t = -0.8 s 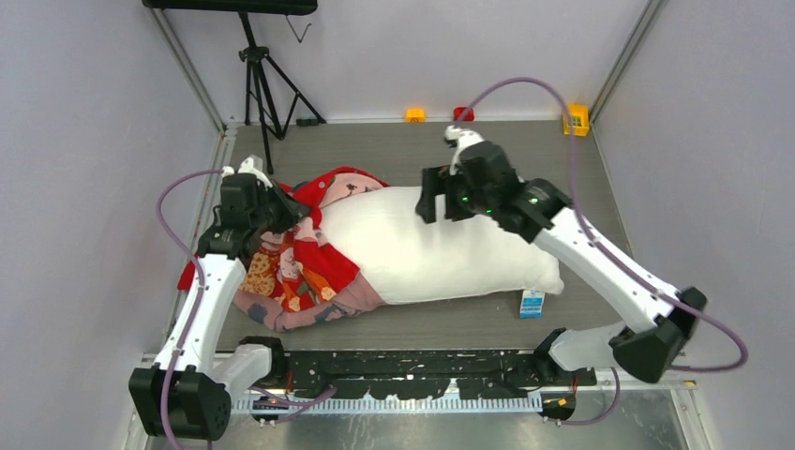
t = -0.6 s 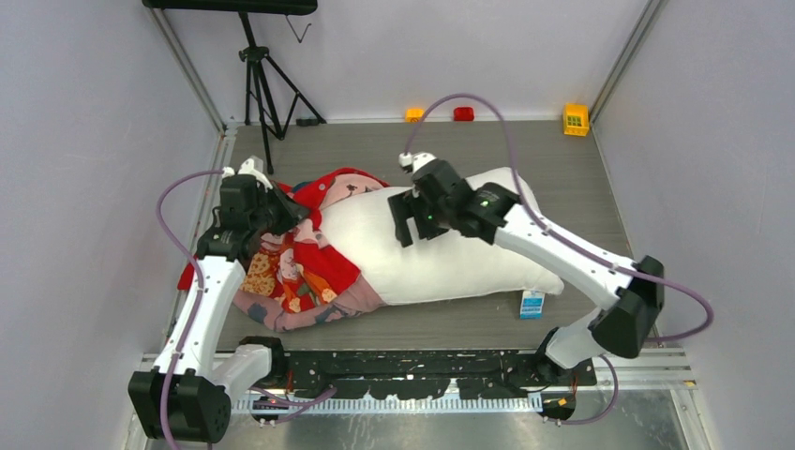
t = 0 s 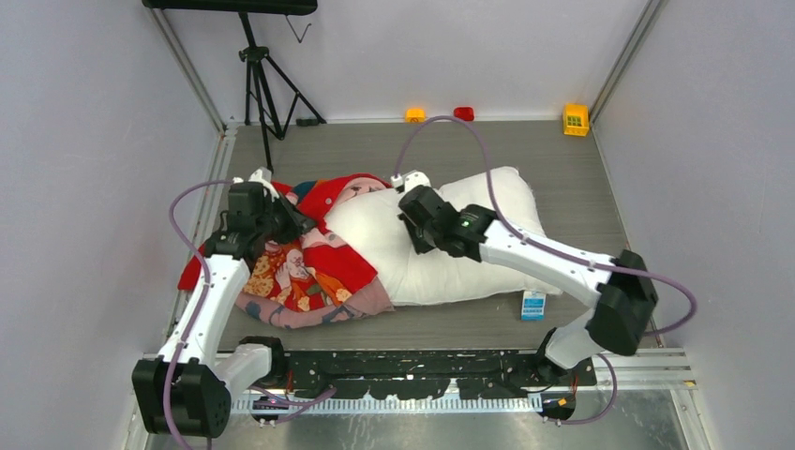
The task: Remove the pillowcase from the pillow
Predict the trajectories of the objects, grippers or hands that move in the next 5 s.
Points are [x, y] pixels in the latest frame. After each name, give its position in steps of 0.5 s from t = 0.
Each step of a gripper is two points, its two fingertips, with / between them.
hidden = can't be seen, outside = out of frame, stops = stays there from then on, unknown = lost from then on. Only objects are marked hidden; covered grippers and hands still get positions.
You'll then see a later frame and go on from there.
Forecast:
white pillow: [432, 242] [463, 227] [465, 224] [513, 222] [519, 220] [519, 220] [518, 221] [518, 221] [511, 221] [544, 210] [549, 186]
red patterned pillowcase: [297, 260] [333, 262] [336, 254] [365, 247] [371, 245] [373, 242] [371, 243] [370, 240] [384, 209] [347, 219] [326, 223]
robot's left gripper: [313, 224]/[314, 223] [324, 229]/[325, 228] [301, 217]/[302, 216] [307, 211]/[339, 199] [359, 254]/[396, 266] [371, 262]/[409, 276] [362, 283]/[396, 293] [372, 294]/[382, 299] [343, 259]/[344, 259] [260, 228]/[261, 228] [236, 221]/[236, 221]
robot's right gripper: [418, 237]/[419, 236] [491, 206]/[492, 207] [502, 201]/[502, 201] [514, 192]/[514, 193] [508, 186]/[509, 186] [508, 186]/[509, 187] [510, 189]/[510, 189] [510, 189]/[511, 189] [519, 189]/[520, 189] [557, 171]/[558, 171] [554, 139]/[554, 139]

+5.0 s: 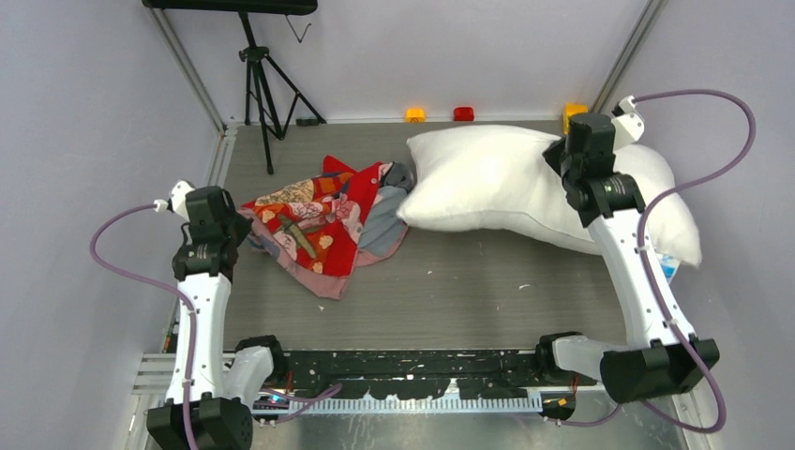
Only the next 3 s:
white pillow: [551, 186] [481, 185] [458, 189] [455, 190] stops
red patterned pillowcase: [327, 223] [305, 235] [298, 239] stops
robot's left gripper: [241, 222]/[241, 221] [236, 203]/[256, 182] [286, 180]/[320, 174] [282, 199]/[316, 189] [276, 215]/[311, 209] [272, 221]/[306, 218] [271, 219]/[306, 216]
robot's right gripper: [556, 146]/[557, 147] [500, 88]/[515, 105] [499, 102]/[525, 117] [535, 163]/[569, 178] [522, 200]/[557, 209] [525, 198]/[557, 208] [531, 198]/[562, 210]

